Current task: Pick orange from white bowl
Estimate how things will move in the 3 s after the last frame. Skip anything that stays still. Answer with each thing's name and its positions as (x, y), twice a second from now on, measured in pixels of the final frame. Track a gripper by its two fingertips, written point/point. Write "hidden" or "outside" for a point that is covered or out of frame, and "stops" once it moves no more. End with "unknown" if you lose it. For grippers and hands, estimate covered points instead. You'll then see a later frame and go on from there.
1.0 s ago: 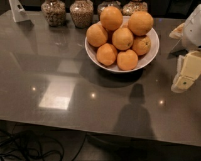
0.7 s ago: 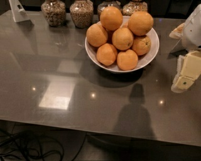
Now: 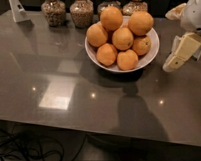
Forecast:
robot gripper: (165, 69)/(166, 16) (157, 53)/(160, 5) (147, 42)/(150, 1) (141, 40)/(142, 4) (137, 40)/(139, 8) (135, 38)/(139, 13) (135, 36)/(139, 14)

